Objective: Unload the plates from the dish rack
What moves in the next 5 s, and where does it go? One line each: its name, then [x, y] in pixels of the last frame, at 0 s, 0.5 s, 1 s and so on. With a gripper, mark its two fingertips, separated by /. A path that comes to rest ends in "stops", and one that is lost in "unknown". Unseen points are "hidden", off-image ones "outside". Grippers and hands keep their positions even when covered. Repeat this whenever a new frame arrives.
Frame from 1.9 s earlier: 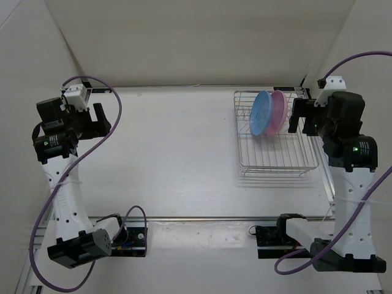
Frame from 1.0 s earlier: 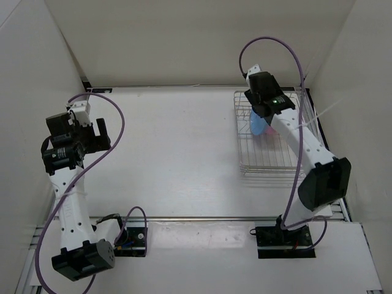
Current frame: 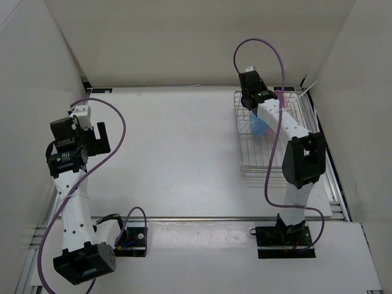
blue plate: [262, 113] [263, 110] [255, 87] [236, 114] [227, 127] [225, 129] [223, 133] [193, 153] [184, 157] [184, 155] [184, 154]
robot's left gripper: [85, 145]/[107, 142] [85, 146]/[108, 144] [87, 143]/[109, 141] [149, 109]/[167, 116] [195, 115]/[209, 124] [205, 117]/[211, 121] [207, 119]/[207, 119] [173, 144]/[173, 144] [166, 152]/[166, 152] [157, 142]/[171, 144] [112, 120]/[134, 123]
robot's right gripper: [273, 99]/[273, 99] [275, 95]/[275, 95] [282, 75]/[282, 75] [256, 97]/[256, 97] [247, 108]/[247, 108] [245, 109]/[245, 109] [247, 111]/[248, 110] [263, 103]/[285, 98] [264, 104]/[285, 99] [267, 107]/[289, 100] [279, 104]/[292, 96]

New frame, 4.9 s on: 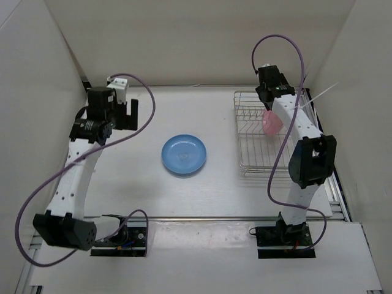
pink plate: [276, 113] [276, 113] [276, 112] [279, 99] [258, 111] [240, 135] [238, 134] [200, 142] [179, 141] [181, 145] [184, 148]
robot's left gripper: [114, 117]/[136, 120] [104, 129]/[127, 131] [104, 129]/[127, 131] [106, 129]/[128, 131] [152, 104]/[170, 111] [205, 114]/[218, 127] [215, 121]/[215, 121] [181, 133]/[181, 133] [157, 136]/[158, 136] [163, 142]/[163, 142] [166, 145]/[166, 145]
robot's right gripper: [277, 104]/[291, 96] [288, 101]/[290, 99] [290, 99]/[290, 99] [298, 83]/[298, 83] [285, 90]/[285, 90] [257, 115]/[257, 115] [257, 115]/[257, 115] [264, 114]/[287, 104] [265, 115]/[289, 106] [267, 116]/[290, 107] [267, 118]/[291, 109]

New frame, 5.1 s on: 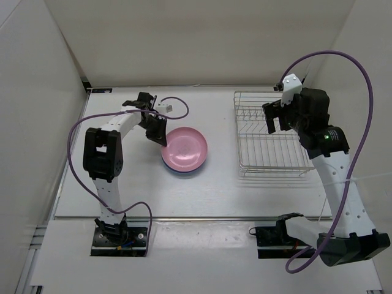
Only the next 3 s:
robot's left gripper: [166, 145]/[166, 145] [165, 146]/[165, 146] [165, 148]/[166, 148] [165, 146]/[169, 146] [159, 143]/[170, 146] [123, 122]/[142, 123] [70, 140]/[92, 136]
robot's right gripper: [267, 118]/[291, 109] [268, 118]/[292, 109] [267, 119]/[291, 110] [268, 120]/[292, 110] [268, 120]/[292, 111] [287, 119]/[312, 116] [319, 128]/[344, 134]

